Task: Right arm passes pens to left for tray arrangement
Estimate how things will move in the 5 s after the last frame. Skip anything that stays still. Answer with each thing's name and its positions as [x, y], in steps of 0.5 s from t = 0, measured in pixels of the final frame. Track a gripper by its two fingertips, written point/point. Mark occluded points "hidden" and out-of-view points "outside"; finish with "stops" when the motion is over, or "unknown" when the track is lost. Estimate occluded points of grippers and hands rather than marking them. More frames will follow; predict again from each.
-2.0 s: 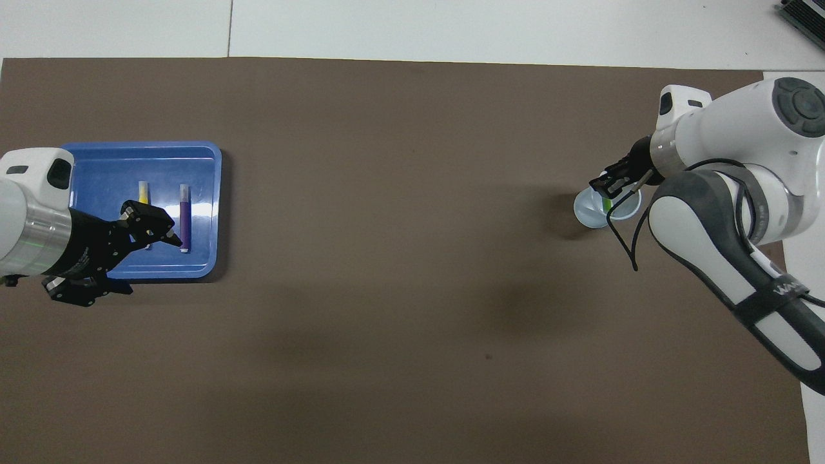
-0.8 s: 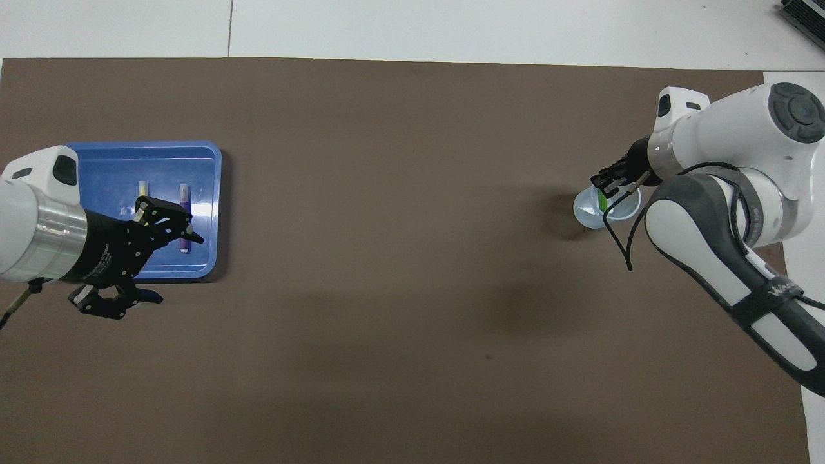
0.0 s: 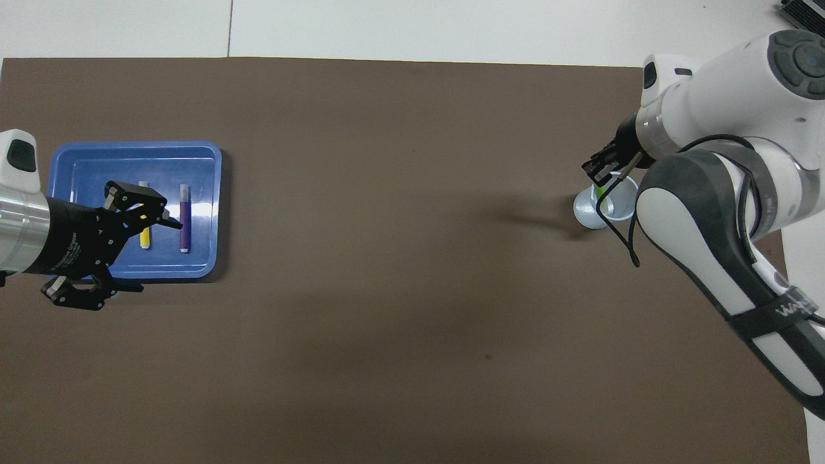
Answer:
green pen: [602, 195] [602, 192] [548, 202] [487, 214] [403, 228] [335, 225] [285, 227] [271, 231] [269, 229] [268, 228] [262, 233]
robot's left gripper: [173, 225]/[137, 282] [178, 234]/[142, 290] [191, 235]/[169, 296] [194, 241]/[177, 302] [197, 241]/[183, 302] [207, 220]/[211, 282] [244, 207]/[260, 267] [246, 208]/[261, 260] [267, 223]/[275, 250] [267, 226]/[271, 239] [266, 227]/[269, 240]
robot's right gripper: [594, 162]/[588, 168] [592, 149]/[585, 157] [545, 157]/[537, 165] [483, 174]/[474, 180] [418, 196]/[407, 198] [365, 191]/[353, 188] [306, 202]/[294, 195] [303, 205]/[291, 198] [302, 206]/[290, 199] [300, 206]/[289, 200] [334, 220]/[289, 198]

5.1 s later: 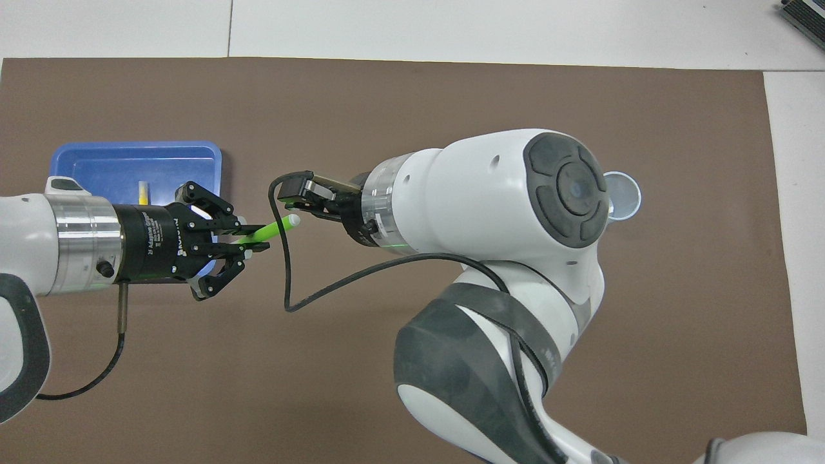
green pen: [260, 235] [240, 260] [218, 294] [171, 301] [136, 280] [118, 247] [101, 228] [99, 217] stops
robot's left gripper: [259, 230]/[262, 244] [240, 249]/[239, 263] [222, 285]/[215, 296] [180, 293]/[170, 300] [138, 273]/[127, 276] [128, 241]/[117, 242] [110, 220]/[99, 220] [107, 212]/[97, 212] stops
robot's right gripper: [350, 225]/[295, 202] [429, 231]/[366, 228] [500, 221]/[440, 236] [576, 187]/[520, 212] [599, 194]/[544, 223] [636, 189]/[579, 220] [633, 205]/[576, 237] [638, 207]/[581, 238] [645, 199]/[588, 228] [653, 202]/[595, 230] [651, 204]/[594, 231]

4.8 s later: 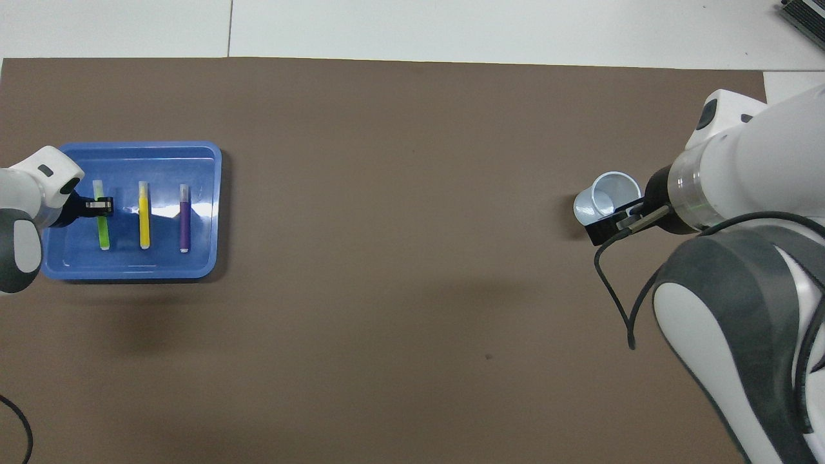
robot's left gripper: [106, 209]/[97, 210] [104, 208]/[94, 208] [106, 208]/[96, 208] [107, 207]/[93, 208] [107, 206]/[91, 207] [108, 202]/[81, 204] [108, 191]/[60, 197] [105, 173]/[50, 184] [65, 172]/[0, 184] [63, 195]/outside [88, 209]/[18, 226]
robot's right gripper: [654, 203]/[597, 230] [654, 204]/[597, 230] [683, 206]/[623, 230] [697, 211]/[636, 232] [695, 211]/[634, 232] [687, 212]/[626, 234] [692, 213]/[629, 231] [719, 212]/[655, 225] [771, 212]/[705, 219] stops

